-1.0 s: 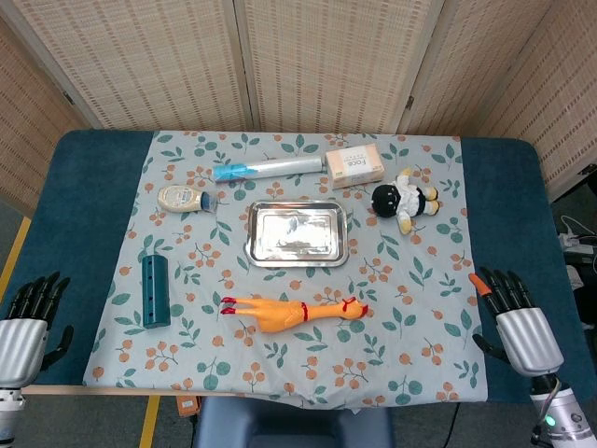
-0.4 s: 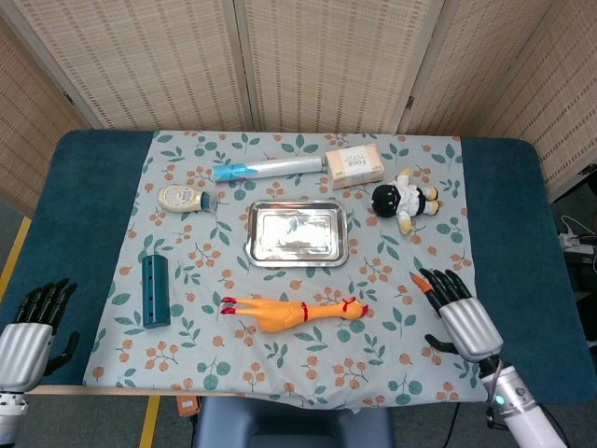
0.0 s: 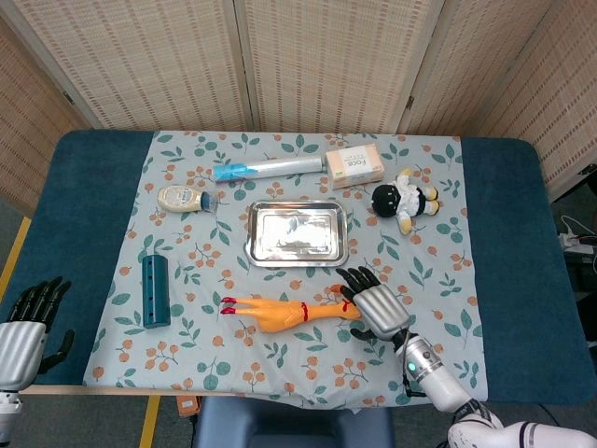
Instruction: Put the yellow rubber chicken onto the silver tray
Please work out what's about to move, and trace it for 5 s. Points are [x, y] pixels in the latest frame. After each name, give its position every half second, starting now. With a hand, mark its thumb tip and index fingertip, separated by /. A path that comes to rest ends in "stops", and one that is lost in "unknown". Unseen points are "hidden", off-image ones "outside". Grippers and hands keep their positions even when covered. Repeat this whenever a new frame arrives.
yellow rubber chicken: [290, 314] [290, 314] [291, 318] [282, 312] [268, 303] [241, 301] [223, 300] [216, 299] [218, 298] [222, 301] [223, 300]
left robot hand: [71, 331]/[70, 282] [70, 330]/[69, 281] [67, 330]/[65, 281] [89, 333]/[90, 282] [137, 333]/[141, 279] [180, 329]/[190, 275] [202, 324]/[211, 271] [209, 318]/[217, 270] [212, 313]/[218, 282] [218, 320]/[224, 271] [220, 321]/[229, 275]
right robot hand: [352, 330]/[332, 288] [325, 322]/[312, 286] [320, 320]/[310, 290] [312, 315]/[304, 287] [300, 308]/[295, 283] [274, 308]/[270, 287] [257, 307]/[254, 287] [250, 306]/[248, 287] [253, 304]/[252, 287] stops

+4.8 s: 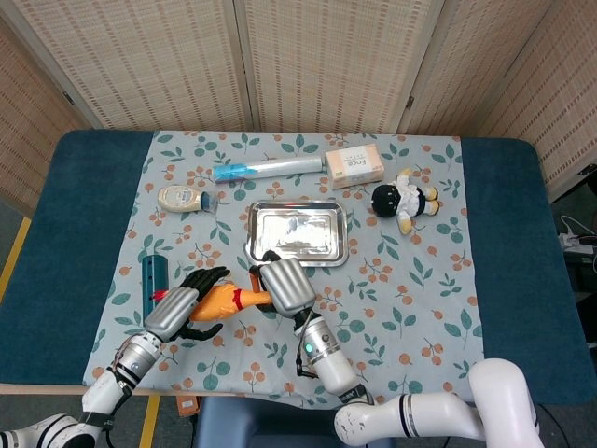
yellow rubber chicken: [223, 301] [223, 299] [225, 296] [231, 299] [245, 295] [275, 274] [298, 244] [295, 239] [298, 240] [306, 239] [312, 243]
left robot hand: [221, 325]/[229, 272] [218, 316]/[228, 281] [216, 313]/[223, 280] [222, 320]/[229, 274] [209, 309]/[214, 255] [164, 278]/[163, 224] [152, 295]/[153, 241] [151, 300]/[154, 246] [151, 300]/[153, 248] [151, 298]/[153, 246] [150, 297]/[151, 244]
right robot hand: [257, 305]/[255, 287] [257, 302]/[257, 285] [259, 302]/[257, 285] [264, 302]/[263, 286] [278, 298]/[278, 282] [306, 282]/[307, 267] [325, 255]/[326, 240] [317, 252]/[321, 237] [321, 252]/[323, 227] [325, 252]/[321, 209] [325, 249]/[316, 189]

